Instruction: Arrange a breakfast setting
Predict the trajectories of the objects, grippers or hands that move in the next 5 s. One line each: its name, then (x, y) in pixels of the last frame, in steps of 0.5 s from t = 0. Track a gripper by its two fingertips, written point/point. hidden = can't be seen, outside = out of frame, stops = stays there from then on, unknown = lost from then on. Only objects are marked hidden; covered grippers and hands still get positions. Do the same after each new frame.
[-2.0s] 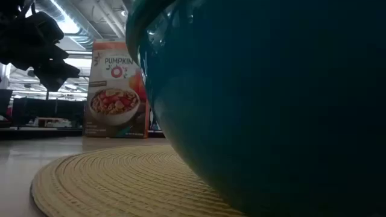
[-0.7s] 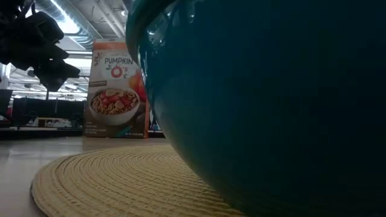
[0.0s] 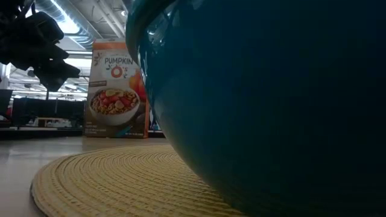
black robot gripper: (68, 55)/(80, 72) (68, 55)/(80, 72) (80, 60)/(88, 75) (83, 61)/(89, 75) (90, 31)/(96, 45) outside outside outside (130, 18)/(144, 15) (127, 18)/(146, 17) (124, 31)/(145, 31)

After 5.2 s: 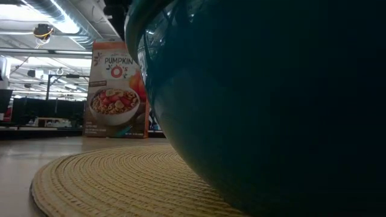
Pumpkin O's cereal box: (118, 90) (117, 89) (117, 88) (128, 85) (147, 83) hidden hidden (171, 84) stops
black robot gripper: (124, 40)/(144, 40) (123, 46)/(141, 47) (126, 48)/(136, 49) (136, 39)/(142, 41) outside outside outside outside outside outside outside

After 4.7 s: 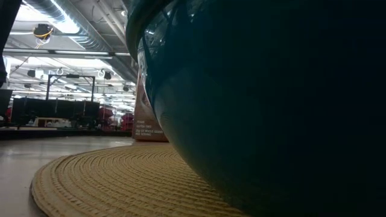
black robot gripper: outside outside (109, 58)/(105, 60) (107, 80)/(104, 81) (112, 95)/(105, 97) (116, 101)/(109, 104) (121, 101)/(116, 106) (125, 100)/(123, 107) (131, 105)/(130, 113) (139, 109)/(136, 117) (146, 109)/(141, 116)

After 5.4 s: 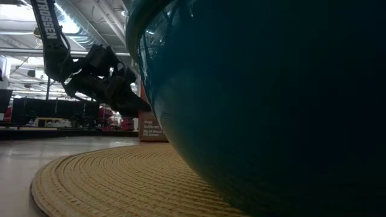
Pumpkin O's cereal box: (175, 83) (175, 83) (176, 83) (176, 83) (176, 83) (176, 81) (171, 65) (158, 42) (140, 24) (121, 9) (105, 6)
black robot gripper: (151, 109)/(144, 116) (157, 107)/(148, 114) (159, 107)/(150, 113) (159, 107)/(151, 112) (159, 107)/(153, 111) (159, 105)/(153, 109) (154, 92)/(149, 96) (140, 69)/(135, 74) (118, 42)/(113, 47) (94, 13)/(90, 20) outside

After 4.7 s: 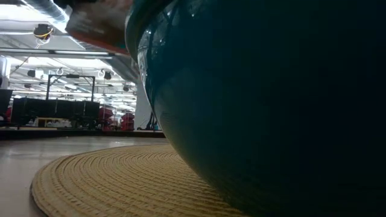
Pumpkin O's cereal box: (113, 3) (99, 9) (88, 16) (83, 26) (81, 34) (86, 33) (94, 21) (109, 24) (130, 9) (140, 0) (147, 0)

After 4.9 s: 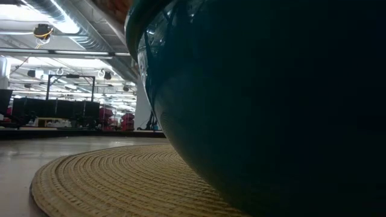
Pumpkin O's cereal box: (145, 0) (154, 0) hidden hidden hidden hidden hidden hidden hidden hidden hidden

